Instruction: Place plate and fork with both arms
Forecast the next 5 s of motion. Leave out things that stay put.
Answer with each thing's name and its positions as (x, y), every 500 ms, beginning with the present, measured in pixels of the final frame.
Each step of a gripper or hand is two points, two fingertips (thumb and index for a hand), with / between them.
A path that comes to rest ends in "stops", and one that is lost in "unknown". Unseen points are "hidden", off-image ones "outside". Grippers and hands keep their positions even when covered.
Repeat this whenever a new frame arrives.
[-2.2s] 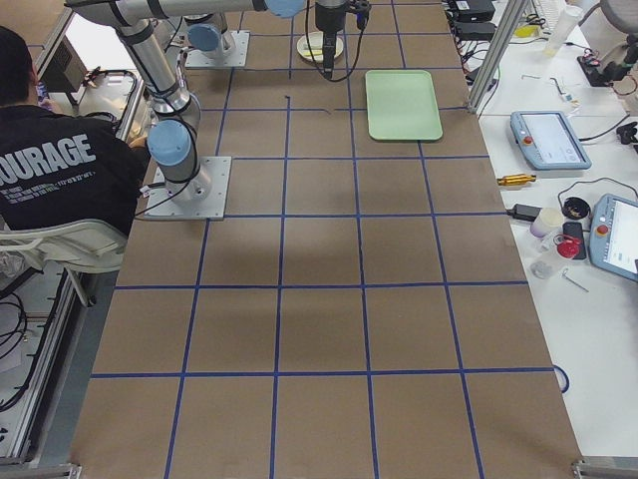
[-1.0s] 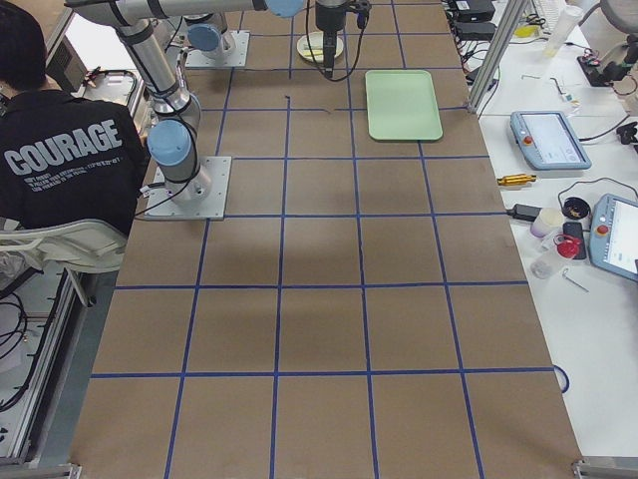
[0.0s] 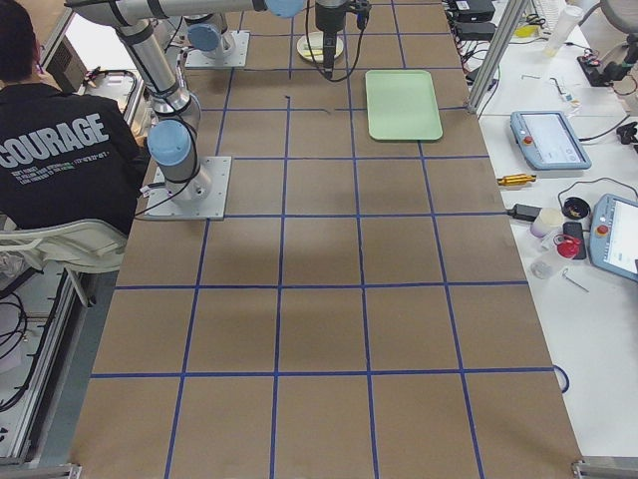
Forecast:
white round plate: (320, 46) (320, 46) (320, 46) (320, 46) (323, 46) (337, 45) (355, 43) (389, 71) (406, 90) (407, 99) (408, 101)
yellow plastic fork: (319, 51) (319, 51) (319, 51) (319, 51) (322, 51) (335, 49) (353, 48) (387, 77) (404, 96) (405, 104) (406, 106)
pale green spoon: (317, 45) (317, 45) (317, 45) (317, 45) (320, 45) (333, 43) (351, 42) (384, 70) (401, 89) (402, 98) (403, 100)
right gripper: outside outside outside outside (325, 35)/(325, 32) (337, 33)/(337, 30) (356, 31)/(356, 28) (389, 58)/(389, 55) (405, 76)/(406, 72) (406, 83)/(407, 78) (402, 59)/(403, 55)

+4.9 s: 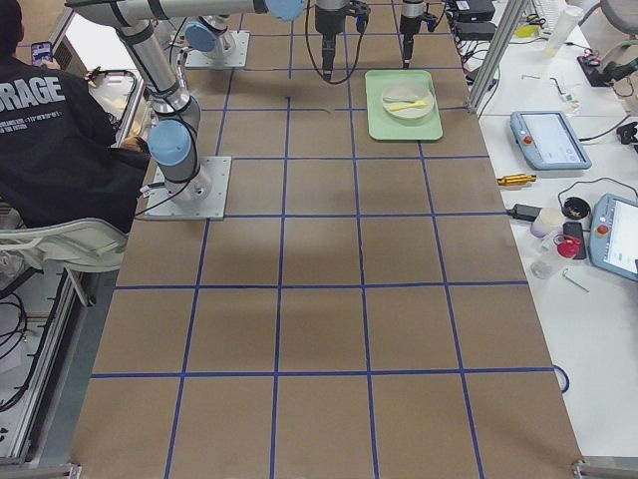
left gripper: (327, 81)/(327, 77) (328, 81)/(328, 77) (333, 80)/(333, 76) (338, 78)/(338, 74) (352, 82)/(352, 78) (373, 91)/(373, 86) (394, 99)/(394, 94) (401, 104)/(401, 99) (399, 108)/(399, 101) (398, 111)/(398, 104) (398, 112)/(398, 107)
right gripper: (406, 68)/(407, 64) (390, 29)/(391, 25) outside outside outside outside outside outside outside outside outside
human hand on the right: (44, 63)/(54, 60) (45, 63)/(54, 60) (38, 64)/(47, 60) (30, 65)/(40, 60) outside outside outside outside outside (63, 103)/(80, 98) (36, 138)/(48, 125)

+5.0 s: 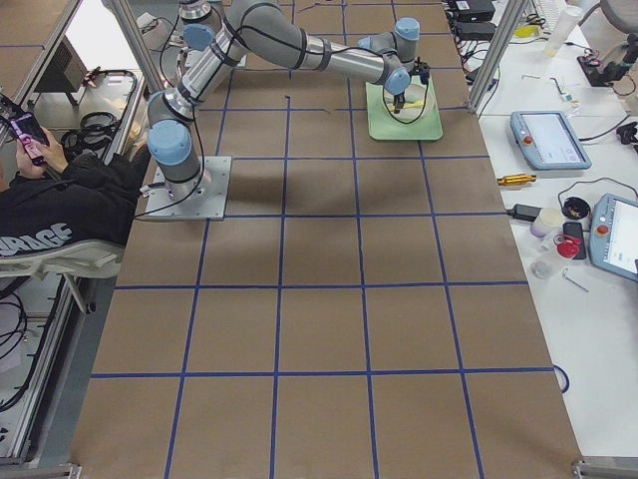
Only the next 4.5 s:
yellow plastic fork: (406, 106) (406, 102) (406, 107) (405, 118) (404, 129) stops
left gripper: (398, 112)/(398, 107) (399, 107)/(399, 103) (398, 111)/(398, 107) (396, 122)/(396, 118) (394, 132)/(394, 128) (378, 117)/(378, 113) (362, 101)/(362, 97) (346, 86)/(346, 82) (340, 83)/(340, 79) (334, 80)/(334, 76)
human hand on the left: (19, 142)/(28, 146) (9, 144)/(18, 146) (4, 146)/(13, 148) (3, 149)/(12, 151) stops

